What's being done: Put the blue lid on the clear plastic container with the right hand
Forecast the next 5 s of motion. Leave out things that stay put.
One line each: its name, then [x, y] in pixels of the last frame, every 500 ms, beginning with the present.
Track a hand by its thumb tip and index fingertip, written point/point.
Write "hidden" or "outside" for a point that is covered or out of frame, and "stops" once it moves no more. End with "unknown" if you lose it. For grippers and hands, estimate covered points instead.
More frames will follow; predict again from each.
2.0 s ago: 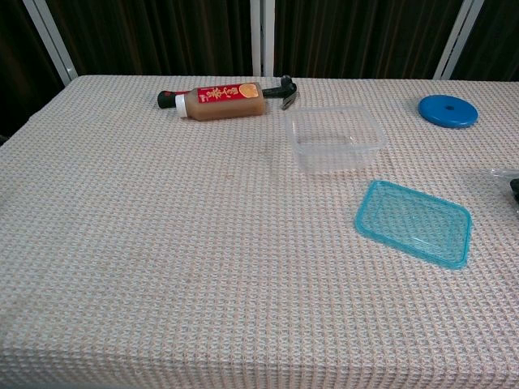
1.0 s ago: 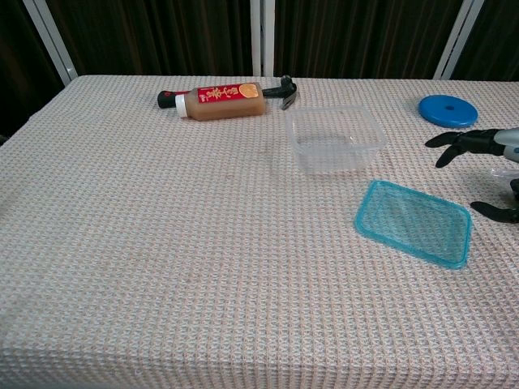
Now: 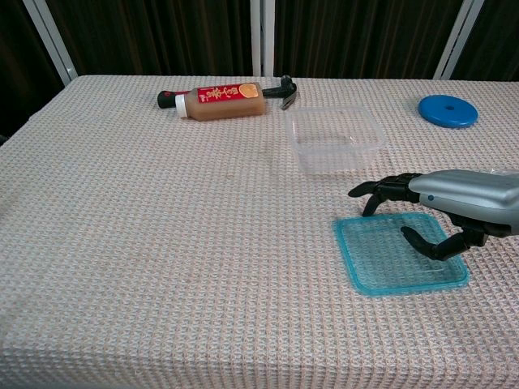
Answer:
translucent blue rectangular lid: [401, 253] [397, 264] [397, 264] [395, 263] [395, 254] [396, 147] [355, 118] [328, 122] [332, 123] [335, 124] [338, 122]
right robot hand: [402, 229]/[349, 194] [435, 303]/[355, 207] [423, 305]/[343, 215] [423, 305]/[345, 214] [419, 297]/[345, 207] [416, 190]/[351, 95] [365, 150]/[317, 79] [337, 149]/[290, 89] [339, 151]/[296, 90] [341, 151]/[300, 91] [344, 149]/[304, 90]

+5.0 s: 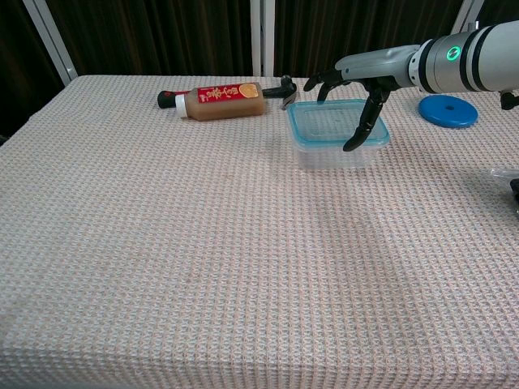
right robot hand: [344, 149]/[304, 90] [341, 153]/[302, 93] [345, 158]/[300, 97] [340, 162]/[289, 97] [336, 170]/[285, 105] [345, 172]/[289, 100] [361, 203]/[298, 125] [359, 202]/[300, 125] [347, 175]/[289, 100] [341, 178]/[285, 105] [348, 173]/[294, 100]

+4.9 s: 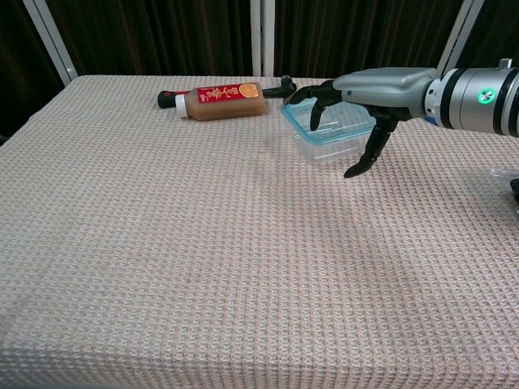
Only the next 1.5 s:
right robot hand: [345, 176]/[289, 102] [360, 161]/[316, 91] [372, 150]/[334, 81] [376, 146]/[338, 75]

